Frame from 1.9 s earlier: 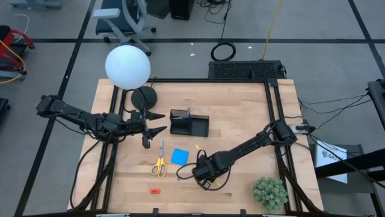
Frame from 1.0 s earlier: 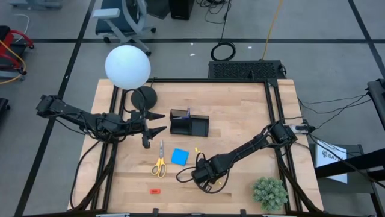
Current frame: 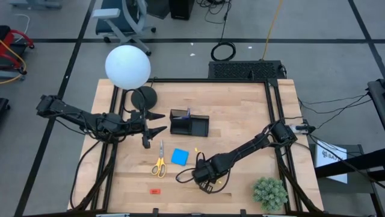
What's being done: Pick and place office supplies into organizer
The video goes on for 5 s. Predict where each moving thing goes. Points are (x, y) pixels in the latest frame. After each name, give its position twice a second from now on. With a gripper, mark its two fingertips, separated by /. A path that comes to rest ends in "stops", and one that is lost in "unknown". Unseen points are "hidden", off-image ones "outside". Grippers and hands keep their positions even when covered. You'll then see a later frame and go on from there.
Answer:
yellow pen: (209, 176) (205, 168) (197, 153) (188, 137) (183, 123) (186, 113) (183, 112) (179, 111) (178, 111) (179, 113) (180, 116)
robot's right gripper: (211, 177)/(211, 177) (206, 171)/(207, 170) (193, 155)/(193, 154) (186, 136)/(186, 135) (182, 123)/(182, 122) (186, 115)/(186, 114) (184, 109)/(184, 108) (178, 110)/(178, 109) stops

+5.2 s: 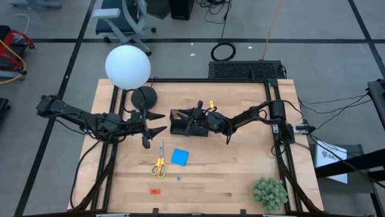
robot's left gripper: (166, 116)/(167, 127) (166, 116)/(167, 127) (165, 115)/(166, 126) (166, 121)/(165, 133) (167, 127)/(164, 138) (167, 132)/(166, 142) (164, 142)/(162, 153) (161, 146)/(160, 156) (164, 154)/(165, 165) (160, 162)/(166, 169) (158, 167)/(166, 172)
robot's right gripper: (177, 113)/(178, 110) (176, 114)/(177, 112) (195, 91)/(197, 89) (216, 68)/(218, 67) stops

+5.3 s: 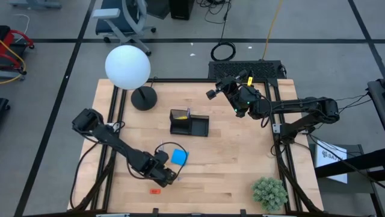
yellow-handled scissors: (161, 162) (165, 163) (169, 164) (174, 165) (173, 165) (173, 165) stops
blue sticky note pad: (180, 157) (186, 158) (192, 159) (198, 160) stops
robot's left gripper: (161, 169)/(169, 174) (161, 169)/(169, 173) (169, 168)/(176, 173) (162, 166)/(169, 172) (157, 160)/(163, 167) (159, 158)/(165, 166) (157, 161)/(162, 168) (157, 161)/(162, 167) (160, 164)/(161, 164) (163, 161)/(163, 161) (164, 158)/(165, 158)

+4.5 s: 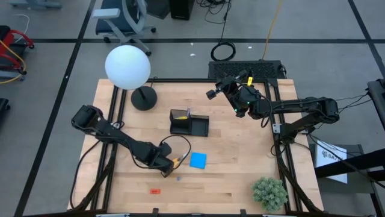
yellow-handled scissors: (172, 163) (174, 162) (179, 156) (181, 157) (181, 157) (181, 157) (181, 157) (181, 157) (181, 157) (182, 156) (184, 155)
robot's left gripper: (163, 161)/(163, 161) (164, 158)/(165, 158) (166, 148)/(166, 148) (164, 146)/(164, 146) (166, 146)/(167, 148) (180, 157)/(180, 160) (182, 158)/(183, 163) (183, 157)/(184, 166) (184, 154)/(185, 161) (185, 151)/(186, 157) (188, 155)/(188, 156)

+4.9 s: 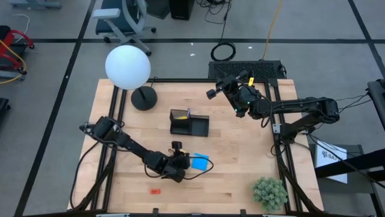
yellow-handled scissors: (183, 155) (184, 154) (178, 149) (172, 144) (167, 138) (166, 131) (162, 125) (153, 118) (155, 114) (160, 113) (171, 115)
robot's left gripper: (188, 155)/(188, 156) (188, 154)/(188, 155) (179, 148)/(179, 148) (175, 144)/(175, 144) (173, 139)/(173, 139) (169, 131)/(169, 131) (168, 124)/(168, 124) (161, 113)/(161, 113) (158, 108)/(158, 108) (164, 110)/(164, 110) (174, 112)/(174, 112)
robot's right gripper: (215, 69)/(217, 68) (215, 69)/(217, 68) (215, 69)/(217, 68) (215, 69)/(217, 68) (215, 69)/(217, 68) (215, 69)/(217, 68) (215, 70)/(217, 69) (198, 91)/(199, 89) (193, 108)/(194, 105) (191, 115)/(192, 104) (185, 119)/(186, 105)

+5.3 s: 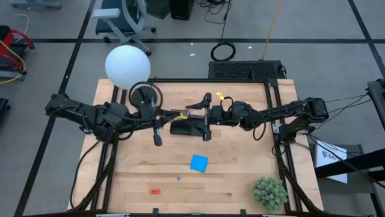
yellow-handled scissors: (177, 117) (182, 117) (187, 117) (187, 115) (186, 110) (187, 103) (189, 98) (186, 100) (183, 97) stops
robot's left gripper: (180, 113)/(180, 113) (186, 113)/(186, 113) (190, 115)/(190, 115) (186, 114)/(187, 116) (169, 115)/(169, 122) stops
robot's right gripper: (185, 121)/(186, 107) (186, 122)/(186, 108) (186, 119)/(186, 113) (185, 117)/(185, 116) (185, 110)/(186, 109) (191, 99)/(192, 98) (197, 92)/(197, 91) (192, 94)/(192, 94) (187, 90)/(187, 90) (186, 89)/(185, 90) (184, 92)/(184, 93)

